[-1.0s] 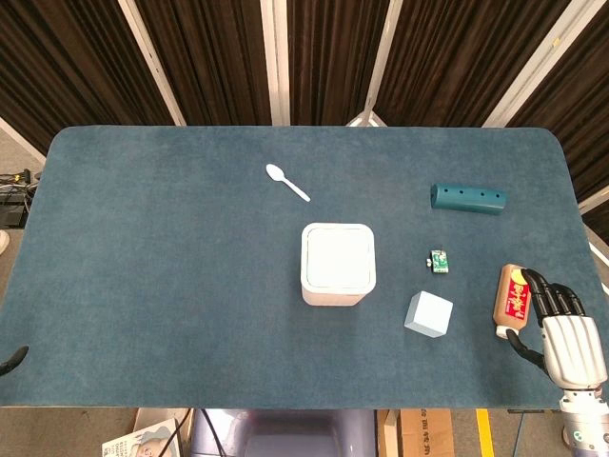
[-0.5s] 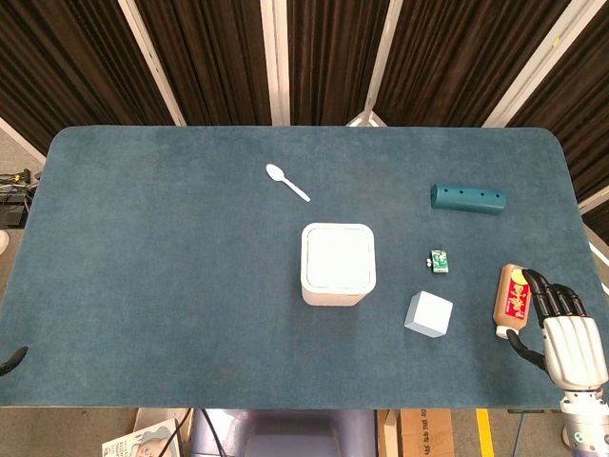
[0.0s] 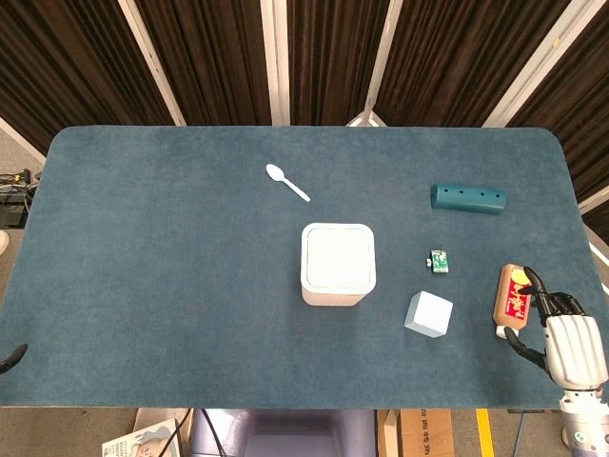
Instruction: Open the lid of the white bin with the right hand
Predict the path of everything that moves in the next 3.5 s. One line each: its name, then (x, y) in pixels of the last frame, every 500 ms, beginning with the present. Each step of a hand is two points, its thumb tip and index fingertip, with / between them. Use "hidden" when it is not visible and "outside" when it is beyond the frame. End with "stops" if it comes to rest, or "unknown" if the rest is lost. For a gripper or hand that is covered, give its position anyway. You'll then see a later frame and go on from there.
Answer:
left robot hand: (26, 345)/(0, 307) (23, 343)/(0, 305) (17, 341)/(0, 303) (12, 340)/(0, 301) (8, 338)/(0, 300) (5, 337)/(0, 299) (3, 338)/(0, 300) (10, 341)/(0, 303)
right robot hand: (506, 328)/(525, 268) (492, 307)/(501, 248) (441, 297)/(419, 250) (395, 303)/(366, 264) (378, 306)/(349, 271) (374, 303)/(350, 274) (390, 297)/(370, 251) (464, 313)/(464, 260)

